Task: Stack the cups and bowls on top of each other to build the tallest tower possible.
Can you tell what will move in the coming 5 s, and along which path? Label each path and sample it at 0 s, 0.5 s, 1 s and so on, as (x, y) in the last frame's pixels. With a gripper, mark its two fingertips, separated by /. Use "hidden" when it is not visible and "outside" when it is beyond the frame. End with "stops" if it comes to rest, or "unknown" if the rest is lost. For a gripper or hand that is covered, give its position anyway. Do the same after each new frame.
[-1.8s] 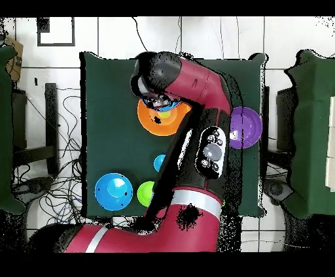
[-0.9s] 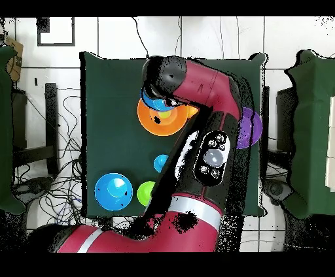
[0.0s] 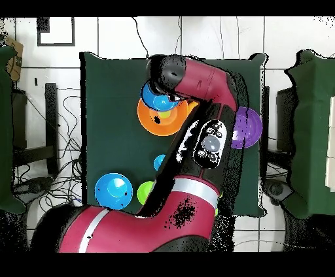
blue bowl: (164, 89) (164, 89) (164, 89) (164, 89) (164, 89) (164, 89) (164, 90) (165, 93) (169, 99) (171, 105) (173, 105)
gripper: (181, 85)/(183, 96) (181, 86)/(183, 97) (180, 88)/(182, 99) (178, 87)/(180, 98) (175, 85)/(178, 96) (173, 84)/(175, 96) (171, 87)/(174, 98) (173, 87)/(176, 97) (172, 95)/(174, 105) (170, 101)/(173, 111) (167, 104)/(169, 114)

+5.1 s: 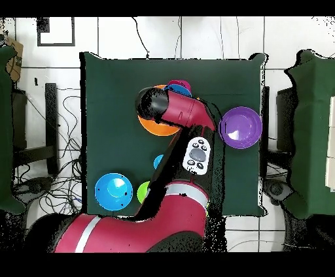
blue bowl: (173, 105) (167, 106) (163, 107) (162, 107) (161, 107) hidden (161, 107) stops
gripper: (166, 103)/(168, 113) (159, 102)/(162, 112) (151, 101)/(154, 111) (151, 100)/(154, 111) (154, 102)/(156, 114) (156, 102)/(159, 116) (161, 113)/(163, 127) (162, 134)/(164, 147) (165, 151)/(166, 164) (172, 158)/(173, 170) (175, 159)/(177, 171)

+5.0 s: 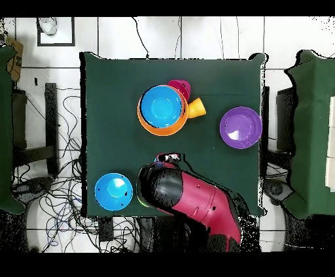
gripper: (176, 159)/(177, 170) (176, 158)/(178, 170) (173, 161)/(175, 172) (173, 162)/(175, 173) (172, 165)/(174, 174) (169, 166)/(171, 176) (168, 168)/(171, 178) stops

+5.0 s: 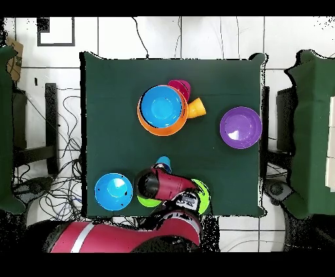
small blue cup: (163, 166) (163, 165) (161, 161) (163, 159) (164, 154) (160, 151) (154, 152) (151, 150) (156, 123) (160, 102) hidden
gripper: (167, 169)/(170, 178) (167, 168)/(169, 173) (168, 166)/(168, 166) (170, 165)/(170, 165) (171, 159)/(171, 159) (170, 156)/(170, 156) (162, 159)/(162, 159) (159, 158)/(159, 158) (165, 130)/(165, 130) (167, 111)/(167, 111) (167, 100)/(167, 100)

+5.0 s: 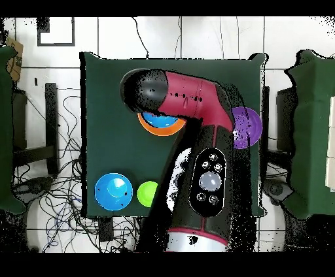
small blue cup: hidden hidden hidden (164, 92) (165, 90) (164, 93) (163, 99) (161, 102) stops
gripper: (167, 100)/(167, 100) (168, 93)/(168, 93) (167, 99)/(167, 99) (170, 102)/(170, 102) (175, 98)/(175, 98) (173, 101)/(173, 101) (171, 106)/(171, 106) (168, 110)/(168, 110) (165, 111)/(165, 111) (166, 110)/(166, 110) (167, 107)/(167, 107)

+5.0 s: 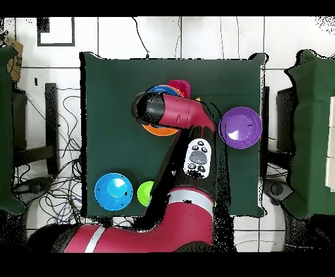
small blue cup: (159, 102) (159, 100) (158, 100) (158, 100) (158, 100) (158, 100) (159, 102) (159, 105) (160, 107) (164, 109) (164, 103)
gripper: (167, 107)/(167, 107) (167, 106)/(167, 106) (166, 108)/(166, 108) (166, 107)/(166, 107) (166, 107)/(166, 107) (166, 107)/(166, 107) (166, 107)/(166, 108) (164, 104)/(168, 114) (165, 107)/(169, 117) (166, 112)/(169, 122) (168, 108)/(171, 118)

